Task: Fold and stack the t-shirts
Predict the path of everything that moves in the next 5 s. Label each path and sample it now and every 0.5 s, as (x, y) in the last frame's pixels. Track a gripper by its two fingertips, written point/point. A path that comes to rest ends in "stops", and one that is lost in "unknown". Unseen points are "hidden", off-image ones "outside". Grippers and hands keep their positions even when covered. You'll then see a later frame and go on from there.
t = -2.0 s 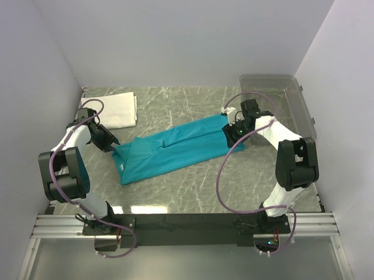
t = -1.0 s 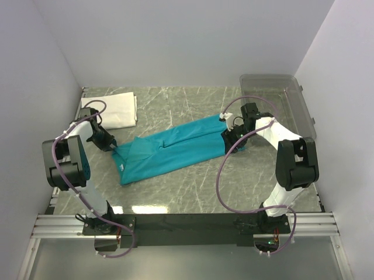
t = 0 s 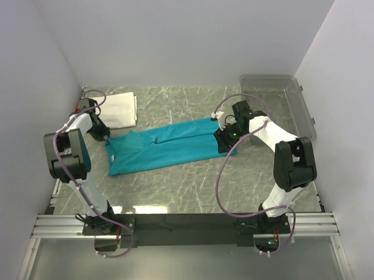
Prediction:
teal t-shirt: (168, 146) (168, 146) (168, 146) (174, 149) (191, 160) (191, 160) (191, 160) (191, 159) (198, 151) (209, 141) (210, 141)
robot's left gripper: (105, 139)/(109, 137) (90, 135)/(102, 123) (97, 150)/(108, 137) (103, 156)/(114, 143) (111, 160)/(120, 148) (102, 145)/(112, 133) (103, 148)/(112, 136) (104, 149)/(113, 136) (105, 149)/(114, 137) (125, 149)/(133, 138) (152, 132)/(157, 125)
robot's right gripper: (218, 152)/(223, 146) (217, 159)/(216, 148) (215, 158)/(215, 154) (222, 163)/(222, 163) (231, 187)/(230, 175) (170, 139)/(177, 131) (166, 142)/(175, 136) (168, 141)/(168, 141) (186, 126)/(186, 126) (194, 104)/(202, 104) (197, 112)/(205, 107)

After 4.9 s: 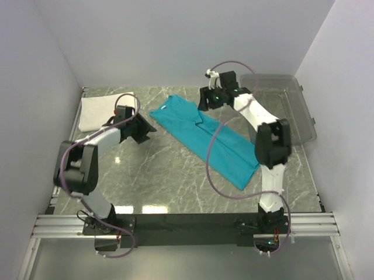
teal t-shirt: (209, 141) (210, 140) (200, 135) (193, 133) (193, 133) (193, 138) (193, 155) stops
robot's left gripper: (149, 138)/(155, 130) (157, 121)/(160, 117) (151, 107)/(153, 105) (143, 101)/(149, 96) (125, 112)/(134, 106) (119, 131)/(129, 125) (125, 142)/(134, 136) (133, 140)/(142, 135) stops
robot's right gripper: (197, 108)/(206, 105) (201, 120)/(208, 113) (211, 137)/(218, 129) (221, 172)/(219, 160) (215, 187)/(212, 178) (207, 191)/(207, 191) (183, 200)/(180, 190) (198, 104)/(207, 102) (198, 108)/(205, 109) (198, 111)/(204, 112) (201, 112)/(201, 112)

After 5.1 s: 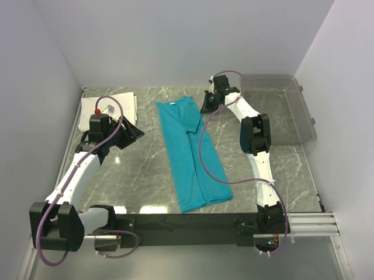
robot's left gripper: (135, 139)/(143, 133) (135, 140)/(143, 133) (135, 139)/(143, 133) (143, 140)/(154, 137) (183, 192)/(190, 204) (180, 205)/(188, 217) (189, 211)/(190, 212) (188, 209)/(188, 209) (188, 209)/(188, 209) (187, 210)/(187, 210) (189, 197)/(189, 197)
robot's right gripper: (201, 112)/(201, 112) (194, 110)/(194, 110) (174, 121)/(178, 119) (203, 125)/(205, 118) (238, 192)/(233, 181) (239, 201)/(232, 191) (237, 200)/(230, 190) (237, 203)/(230, 194) (234, 200)/(230, 196) (231, 197)/(231, 197) (224, 184)/(224, 184)

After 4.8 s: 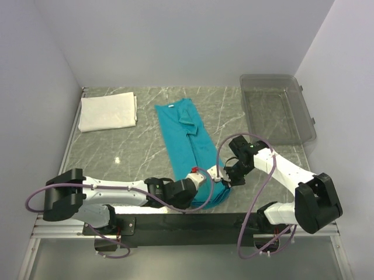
teal t-shirt: (192, 155) (192, 155) (192, 155) (192, 155) (192, 155) (191, 155) (191, 155) (191, 151) (190, 144) (188, 139) (187, 137)
robot's left gripper: (189, 205)/(189, 205) (188, 200)/(188, 200) (189, 207)/(189, 207) (191, 207)/(191, 207) (191, 208)/(191, 208) (191, 208)/(191, 208) (191, 208)/(191, 208) (191, 204)/(191, 204) (185, 179)/(185, 179) (175, 151)/(175, 151) (170, 146)/(170, 146)
robot's right gripper: (226, 188)/(226, 188) (227, 186)/(227, 186) (234, 202)/(230, 195) (237, 206)/(231, 199) (235, 202)/(231, 195) (232, 195)/(231, 194) (230, 196)/(230, 196) (230, 187)/(230, 187) (221, 157)/(221, 157) (207, 134)/(207, 134) (204, 128)/(204, 128)

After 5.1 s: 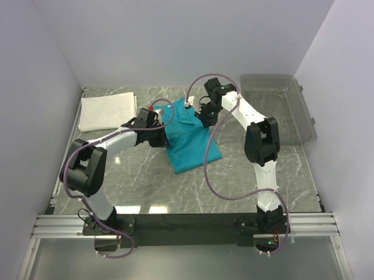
teal t-shirt: (187, 136) (187, 136) (187, 136) (187, 136) (187, 136) (186, 136) (186, 137) (187, 143) (184, 135) (181, 129) (179, 124)
robot's left gripper: (170, 146)/(170, 146) (165, 141)/(169, 141) (156, 127)/(157, 127) (171, 171)/(178, 173) (174, 172)/(181, 174) (179, 171)/(180, 172) (180, 173)/(180, 173) (180, 177)/(180, 177) (167, 143)/(167, 143) (159, 125)/(159, 125) (157, 120)/(157, 120)
robot's right gripper: (204, 127)/(204, 127) (202, 128)/(204, 124) (205, 123)/(207, 116) (222, 163)/(219, 152) (219, 161)/(216, 150) (219, 160)/(217, 150) (217, 155)/(217, 154) (221, 161)/(221, 161) (206, 126)/(206, 126) (198, 112)/(198, 112) (190, 106)/(190, 106)

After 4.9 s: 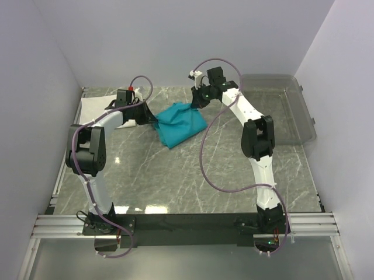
teal t-shirt: (179, 124) (176, 122) (172, 120) (169, 119) (169, 118) (169, 118) (169, 119) (172, 126) (178, 137) (181, 147) (183, 156)
robot's left gripper: (158, 121)/(158, 121) (154, 120)/(154, 120) (150, 121)/(150, 121) (144, 121)/(148, 118) (140, 111)/(144, 108) (164, 117)/(165, 117) (166, 122)/(166, 122) (168, 132)/(169, 131) (181, 152)/(183, 152) (179, 151)/(185, 151) (175, 129)/(183, 129)
robot's right gripper: (191, 106)/(191, 106) (183, 103)/(183, 103) (178, 99)/(178, 99) (168, 97)/(179, 92) (186, 97)/(192, 95) (177, 111)/(179, 112) (184, 121)/(186, 121) (187, 130)/(192, 129) (198, 124)/(202, 118) (208, 147)/(212, 143) (209, 149)/(214, 145)

